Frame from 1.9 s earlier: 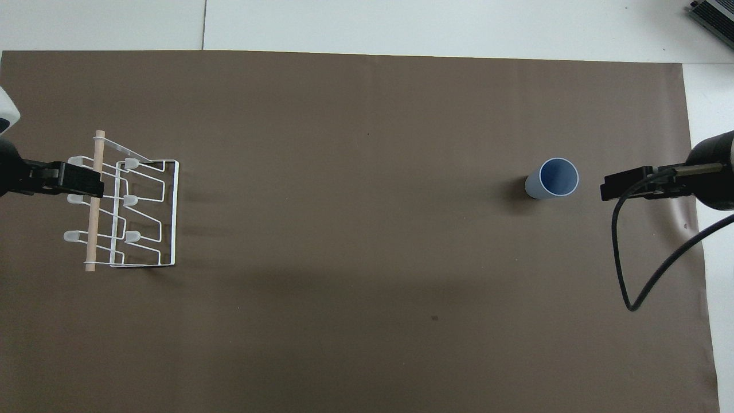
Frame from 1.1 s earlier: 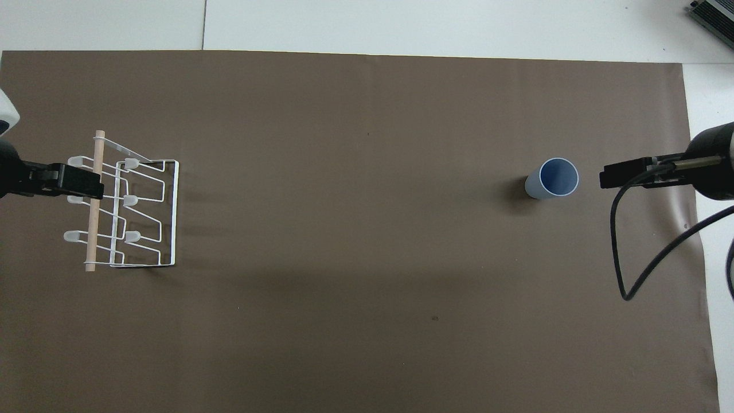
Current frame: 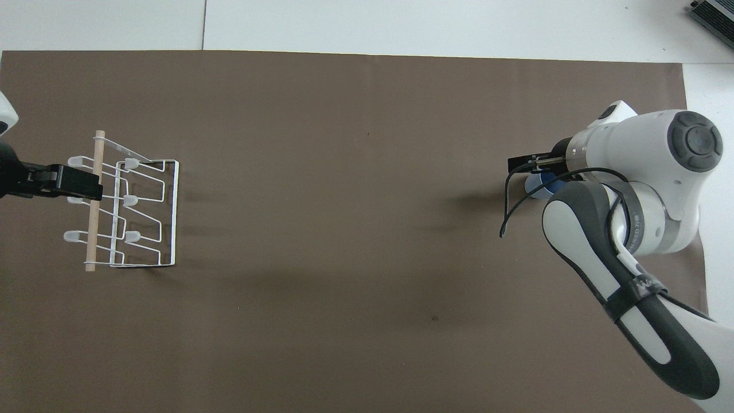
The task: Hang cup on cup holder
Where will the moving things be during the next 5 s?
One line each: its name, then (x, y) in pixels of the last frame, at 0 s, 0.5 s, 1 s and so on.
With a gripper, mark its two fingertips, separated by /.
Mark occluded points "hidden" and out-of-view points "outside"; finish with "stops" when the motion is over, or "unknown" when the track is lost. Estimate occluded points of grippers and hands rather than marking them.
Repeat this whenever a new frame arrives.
blue plastic cup: (553, 179) (553, 179) (551, 177) (528, 168) (439, 149) (332, 135) (259, 152) (238, 172) (239, 185) (239, 191) (239, 194)
robot's left gripper: (95, 193)/(30, 191) (95, 193)/(30, 192) (94, 194)/(29, 192) (94, 194)/(29, 192) (94, 194)/(29, 192) (94, 194)/(29, 192) (97, 198)/(32, 196) (116, 190)/(65, 226) (106, 163)/(91, 229) (135, 160)/(142, 227) (185, 161)/(191, 228)
robot's right gripper: (553, 164)/(511, 167) (534, 177)/(507, 179) (536, 179)/(534, 179) (524, 168)/(522, 168) (439, 147)/(437, 147) (333, 130)/(331, 129) (257, 147)/(255, 146) (237, 166)/(234, 165) (236, 180)/(233, 179) (237, 182)/(235, 181) (235, 190)/(232, 189)

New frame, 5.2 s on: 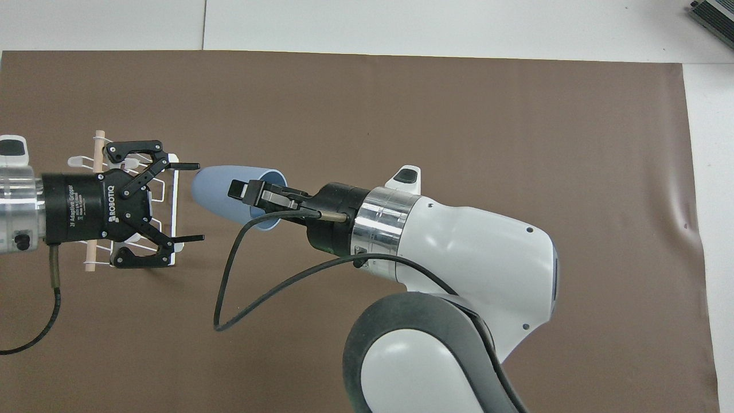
blue plastic cup: (239, 195) (239, 195) (240, 195) (243, 194) (246, 192) (249, 193) (249, 192) (233, 191) (187, 188) (136, 172) (109, 150)
robot's left gripper: (194, 169)/(199, 233) (193, 147)/(206, 211) (209, 151)/(219, 215) (218, 156)/(225, 214) (225, 162)/(231, 211) (228, 163)/(233, 212) (229, 164)/(234, 212) (215, 162)/(220, 209) (171, 159)/(169, 204) (111, 140)/(98, 181) (91, 112)/(71, 149)
robot's right gripper: (235, 190)/(232, 189) (235, 190)/(233, 189) (236, 190)/(234, 189) (238, 189)/(236, 188) (241, 187)/(238, 186) (244, 191)/(234, 187) (263, 199)/(223, 185) (282, 205)/(239, 204) (348, 206)/(308, 223) (436, 190)/(399, 209) (557, 179)/(513, 193)

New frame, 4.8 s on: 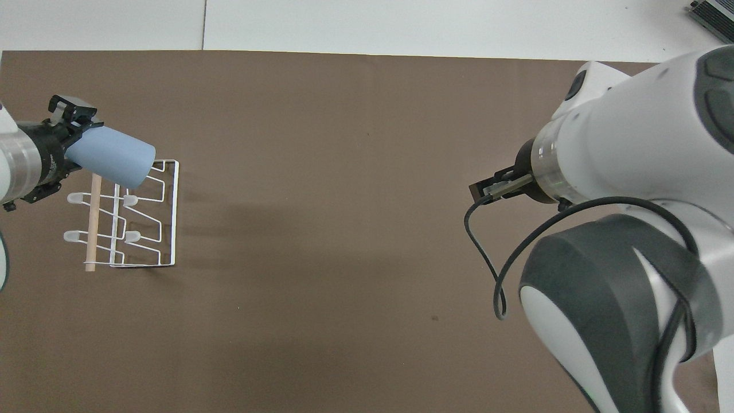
blue plastic cup: (111, 155) (105, 141) (107, 146) (118, 152) (129, 161) (146, 168) (149, 173) stops
robot's left gripper: (92, 122)/(73, 161) (86, 107)/(62, 141) (87, 114)/(61, 146) (99, 121)/(73, 152) (109, 132)/(83, 161) (121, 134)/(87, 171) (128, 134)/(87, 166) (164, 145)/(119, 169) (158, 168)/(99, 178) (123, 199)/(58, 197) (102, 201)/(38, 199)
robot's right gripper: (526, 175)/(484, 190) (604, 191)/(556, 201) (622, 201)/(561, 205) (632, 204)/(567, 207) (648, 207)/(584, 207) (647, 208)/(582, 208) (650, 208)/(585, 208) (650, 208)/(585, 208) (655, 205)/(591, 209) (665, 202)/(601, 210) (666, 187)/(602, 195)

